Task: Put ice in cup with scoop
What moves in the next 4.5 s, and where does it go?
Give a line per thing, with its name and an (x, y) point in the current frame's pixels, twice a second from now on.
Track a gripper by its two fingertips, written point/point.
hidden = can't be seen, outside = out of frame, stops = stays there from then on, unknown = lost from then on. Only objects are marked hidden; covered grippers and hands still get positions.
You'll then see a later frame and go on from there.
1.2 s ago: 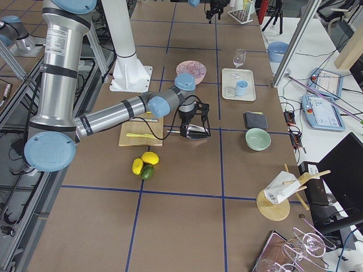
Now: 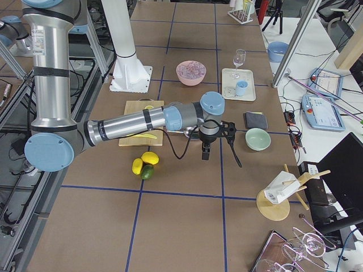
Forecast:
robot's right gripper: (206, 141)/(205, 158) (204, 146)/(205, 164) (205, 151)/(206, 170) (204, 154)/(205, 173) (205, 158)/(205, 177) stops

